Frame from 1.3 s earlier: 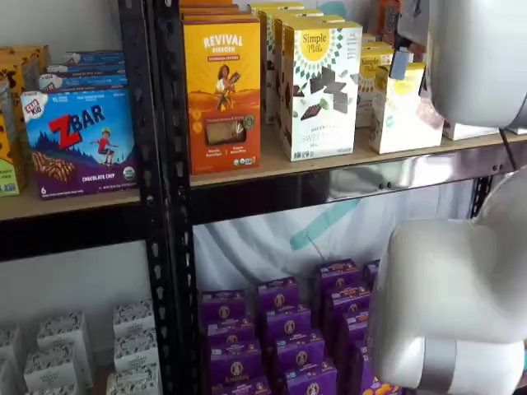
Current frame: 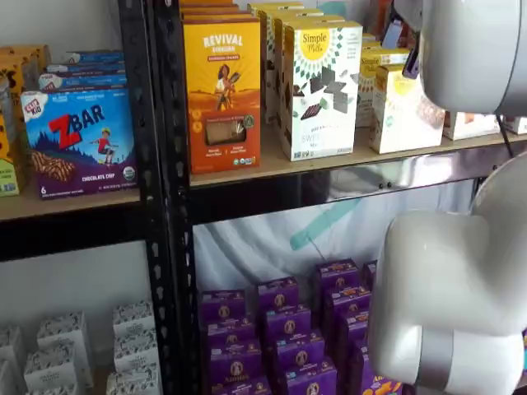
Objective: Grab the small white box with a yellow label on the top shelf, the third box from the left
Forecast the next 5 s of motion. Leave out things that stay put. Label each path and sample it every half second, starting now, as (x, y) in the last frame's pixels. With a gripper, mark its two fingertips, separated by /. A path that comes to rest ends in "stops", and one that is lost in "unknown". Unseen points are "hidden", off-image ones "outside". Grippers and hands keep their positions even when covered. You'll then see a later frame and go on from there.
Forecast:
small white box with yellow label: (408, 109) (408, 109) (408, 109) (408, 109) (408, 109) (408, 109) (408, 109) (409, 109) (411, 109) (416, 110) (424, 116)
robot gripper: (388, 50)/(409, 77) (386, 58)/(408, 86) (388, 66)/(412, 88) (390, 71)/(415, 94) (391, 74)/(415, 97) (393, 77)/(412, 99) (395, 79)/(409, 98) (397, 80)/(407, 97) (398, 80)/(408, 96) (402, 80)/(412, 96) (409, 84)/(419, 101)

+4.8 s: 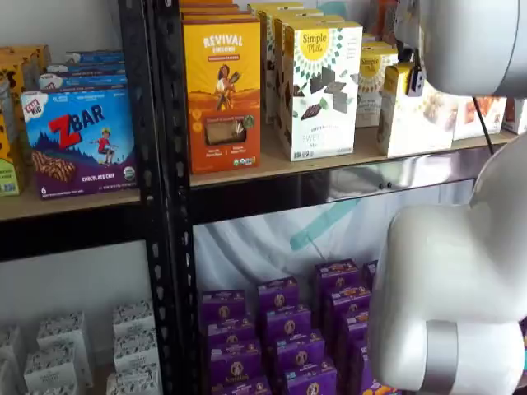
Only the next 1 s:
small white box with yellow label: (418, 110) (431, 124) (448, 149)
robot gripper: (404, 80)/(414, 96) (417, 91)/(427, 108) (431, 111)/(443, 130)

